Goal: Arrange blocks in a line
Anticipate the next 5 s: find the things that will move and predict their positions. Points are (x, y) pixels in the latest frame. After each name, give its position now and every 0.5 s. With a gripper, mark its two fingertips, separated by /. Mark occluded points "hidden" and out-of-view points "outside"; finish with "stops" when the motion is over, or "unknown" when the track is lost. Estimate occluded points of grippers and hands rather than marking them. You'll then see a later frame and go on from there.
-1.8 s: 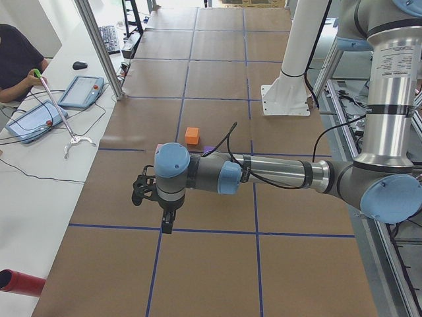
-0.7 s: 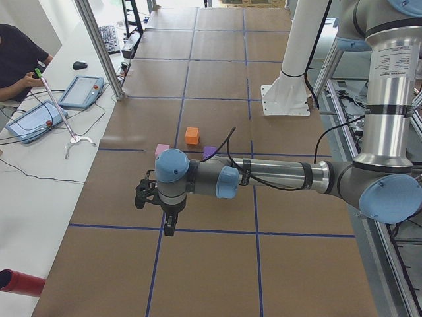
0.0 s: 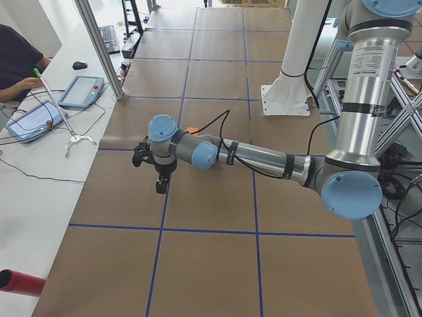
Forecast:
orange block: (192, 135) (192, 135) (192, 135) (192, 135) (192, 135) (192, 135) (192, 135) (191, 135) (188, 137) (183, 141) (178, 145)
robot's left gripper: (164, 192)/(171, 173) (164, 161)/(171, 145) (176, 139)/(183, 124) (184, 135)/(189, 122) (188, 138)/(191, 125) (190, 141)/(192, 128) (190, 143)/(192, 131) (191, 142)/(193, 132) (183, 135)/(184, 126) (174, 141)/(176, 132) (177, 151)/(179, 142)

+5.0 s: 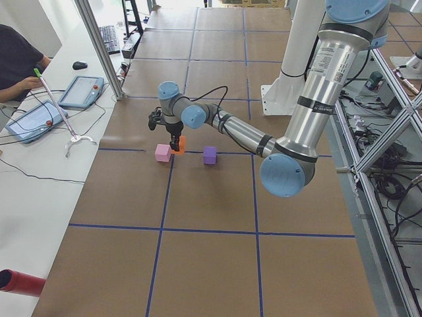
orange block: (178, 145) (181, 149) (184, 153) (186, 155) stops
robot's left gripper: (177, 151)/(179, 142) (180, 157)/(183, 148) (183, 160)/(185, 151) (185, 162)/(187, 153) (186, 161)/(188, 152) (186, 161)/(188, 152) (186, 162)/(188, 153) (185, 163)/(188, 151) (185, 163)/(188, 149) (183, 161)/(186, 146) (180, 156)/(183, 142)

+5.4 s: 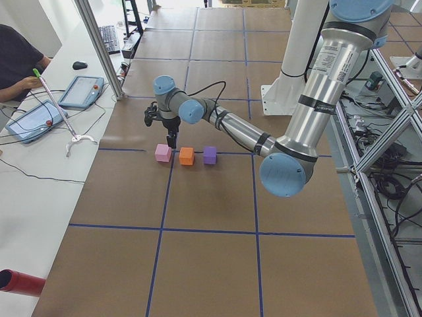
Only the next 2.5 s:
robot's left gripper: (173, 148)/(176, 133) (162, 170)/(168, 152) (154, 206)/(163, 185) (157, 226)/(167, 203) (162, 234)/(170, 210) (170, 235)/(176, 211)

